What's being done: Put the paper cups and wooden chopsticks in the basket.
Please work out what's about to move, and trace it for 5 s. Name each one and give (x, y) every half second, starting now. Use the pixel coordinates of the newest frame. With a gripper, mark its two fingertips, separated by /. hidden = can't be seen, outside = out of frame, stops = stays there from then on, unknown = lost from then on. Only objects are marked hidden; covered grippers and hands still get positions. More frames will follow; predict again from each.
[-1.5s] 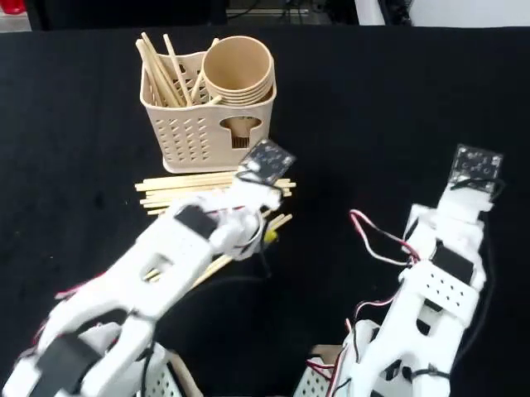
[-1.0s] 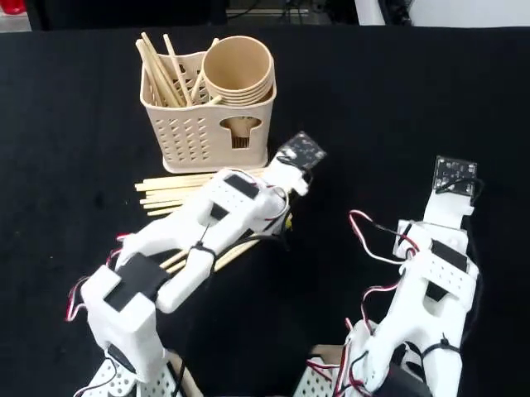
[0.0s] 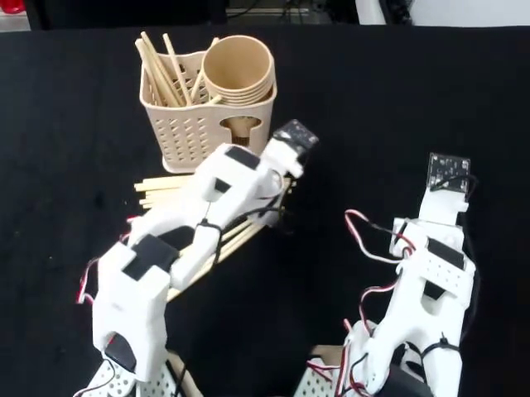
wooden chopstick: (203, 241) (203, 243) (204, 245) (202, 242) (196, 246) (182, 146) (174, 92) (170, 87) (166, 83) (166, 85) (166, 87)
wooden chopstick: (220, 257) (216, 256) (212, 255) stops
left gripper: (267, 217)/(258, 209) (266, 216)/(257, 209) (264, 215)/(257, 209) (261, 209)/(255, 204) (246, 194)/(239, 190) (204, 119)/(195, 116) (177, 64)/(165, 62) (163, 32)/(147, 31) (149, 0)/(129, 0) (195, 82)/(174, 75) (240, 163)/(219, 151)

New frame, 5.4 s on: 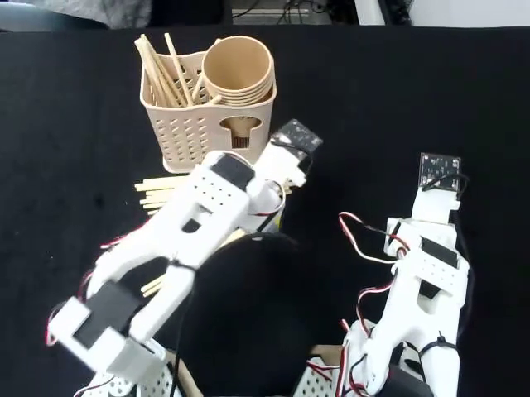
wooden chopstick: (207, 251) (207, 251) (209, 262) (208, 264) (188, 265) (140, 131) (132, 52) (159, 74) (166, 86) hidden hidden
wooden chopstick: (210, 255) (210, 255) (212, 266) (212, 268) (192, 269) (144, 133) (136, 52) (162, 74) (170, 86) hidden hidden
left gripper: (277, 228)/(255, 211) (268, 227)/(252, 214) (265, 224)/(255, 215) (262, 223)/(254, 217) (253, 218)/(245, 212) (174, 95)/(156, 93) (133, 10)/(112, 11) (147, 2)/(130, 2) (167, 12)/(135, 12) (183, 90)/(149, 82) (173, 174)/(147, 160)

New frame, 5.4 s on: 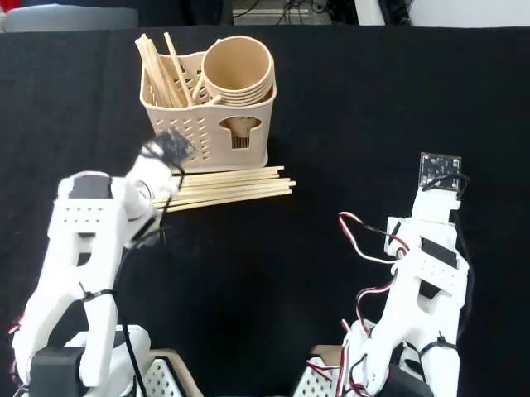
wooden chopstick: (219, 203) (219, 203) (219, 202) (215, 187) (216, 207) (206, 248) (197, 262) stops
left gripper: (155, 225)/(135, 208) (161, 224)/(145, 204) (163, 220)/(151, 204) (159, 207)/(153, 198) (157, 231)/(152, 221) (142, 284)/(135, 263) (161, 296)/(154, 266) (208, 279)/(204, 242) (250, 259)/(242, 234) (264, 250)/(252, 232) (267, 249)/(258, 236)

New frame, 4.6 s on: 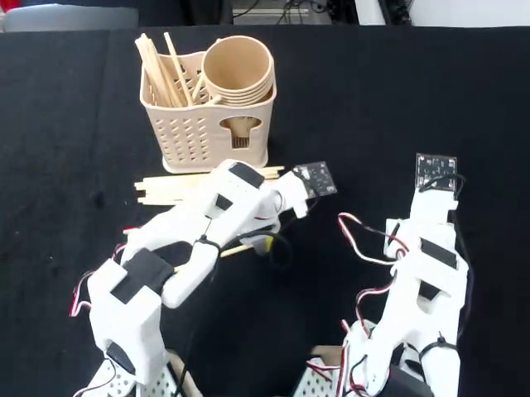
wooden chopstick: (197, 262) (199, 262) (198, 248) (180, 183) (162, 117) (150, 68) (156, 83) (162, 98) stops
left gripper: (266, 249)/(253, 232) (267, 249)/(259, 237) (259, 234)/(254, 227) (212, 156)/(206, 152) (164, 79)/(157, 77) (125, 24)/(114, 25) (119, 60)/(98, 66) (113, 97)/(81, 107) (128, 144)/(101, 161) (140, 175)/(115, 187) (152, 177)/(127, 189)

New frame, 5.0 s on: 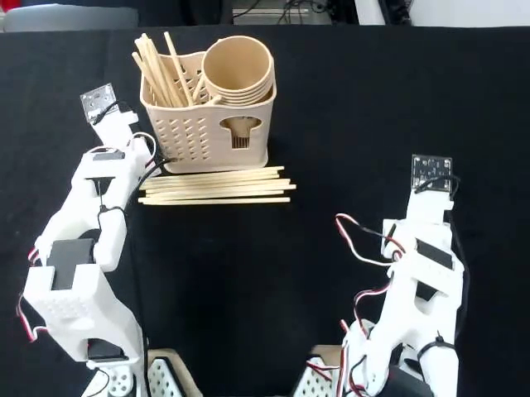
beige plastic basket: (209, 115) (210, 115) (234, 120) (248, 129) stops
stack of paper cups: (238, 79) (238, 79) (264, 79) (274, 79) stops
wooden chopstick: (166, 89) (166, 89) (188, 103) (208, 123) stops
wooden chopstick: (167, 89) (167, 89) (190, 103) (210, 123) stops
wooden chopstick: (171, 89) (171, 89) (194, 103) (214, 123) stops
wooden chopstick: (162, 98) (162, 98) (186, 113) (206, 128) stops
pile of wooden chopsticks: (215, 187) (217, 189) (226, 203) (229, 218) (229, 218) (229, 218) (229, 218) (229, 218) (229, 216) (229, 218) (228, 221)
left gripper: (152, 177)/(127, 189) (157, 182)/(138, 198) (176, 208)/(157, 218) (177, 234)/(157, 237) (136, 241)/(113, 243) (114, 241)/(90, 245) (158, 250)/(137, 237) (184, 255)/(166, 231) (180, 247)/(168, 230) (172, 253)/(165, 243) (181, 268)/(172, 255)
right gripper: (417, 245)/(408, 243) (417, 245)/(408, 243) (417, 245)/(408, 243) (417, 245)/(408, 243) (417, 245)/(408, 243) (394, 249)/(386, 249) stops

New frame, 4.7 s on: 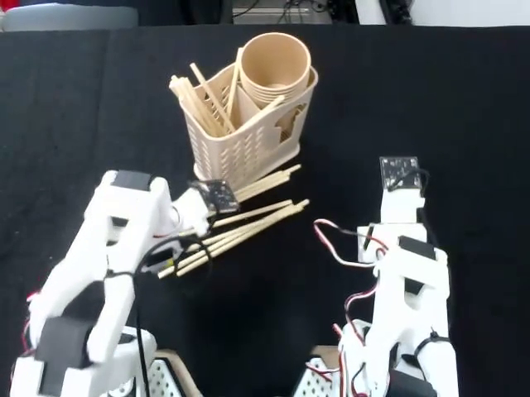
left gripper: (167, 261)/(162, 251) (190, 273)/(179, 257) (214, 285)/(195, 264) (255, 269)/(234, 245) (298, 237)/(279, 215) (299, 222)/(280, 204) (292, 215)/(282, 204) (291, 214)/(284, 206) (286, 204)/(279, 198) (287, 201)/(279, 194) (290, 200)/(280, 192)

